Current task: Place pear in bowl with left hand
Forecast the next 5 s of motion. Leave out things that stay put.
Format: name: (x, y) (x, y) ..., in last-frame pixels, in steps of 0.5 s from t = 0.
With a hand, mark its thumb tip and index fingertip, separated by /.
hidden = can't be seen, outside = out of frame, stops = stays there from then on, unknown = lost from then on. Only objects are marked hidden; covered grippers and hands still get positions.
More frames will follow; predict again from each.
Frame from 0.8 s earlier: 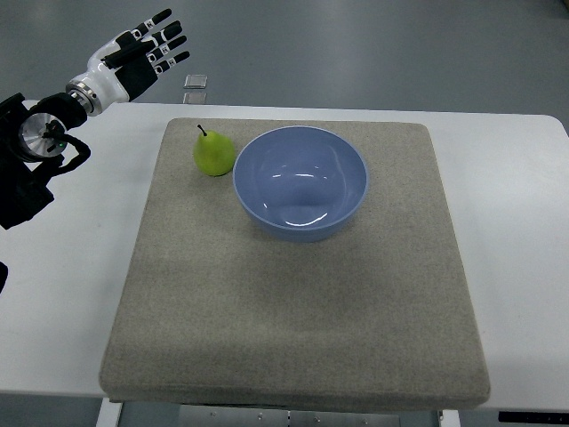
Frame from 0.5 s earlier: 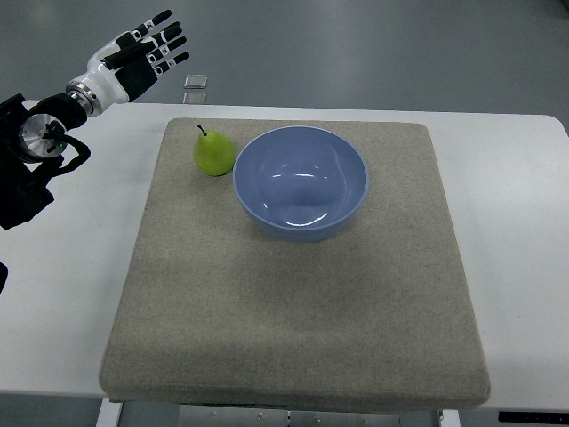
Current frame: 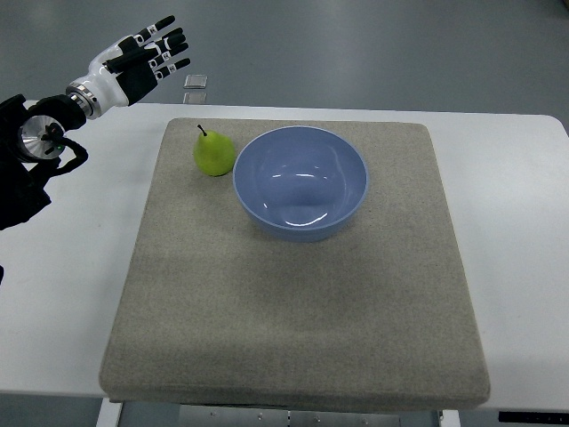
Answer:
green pear: (214, 153) (214, 153) (214, 153) (214, 153) (214, 153) (214, 155) (212, 151) (228, 122) (263, 138) (297, 170) (301, 177)
white and black robot hand: (183, 37)/(173, 18) (184, 76)/(189, 45) (184, 115)/(205, 72) (185, 154)/(221, 99) (198, 177)/(234, 127) (202, 182)/(236, 137) (203, 172)/(230, 136) (219, 147)/(249, 108) (249, 163)/(287, 126) (280, 193)/(324, 160) (283, 153)/(311, 117)

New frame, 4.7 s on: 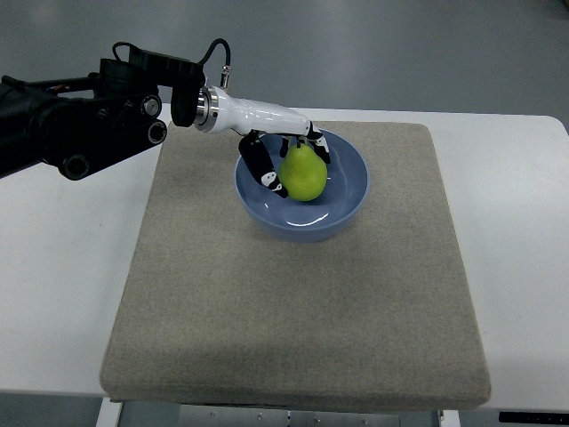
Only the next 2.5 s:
green pear: (302, 173) (301, 180) (299, 187) stops
white and black robot hand: (285, 196)/(329, 162) (281, 126)/(299, 89) (277, 56)/(270, 16) (233, 45)/(228, 15) (178, 50)/(184, 34) (173, 54)/(180, 39)

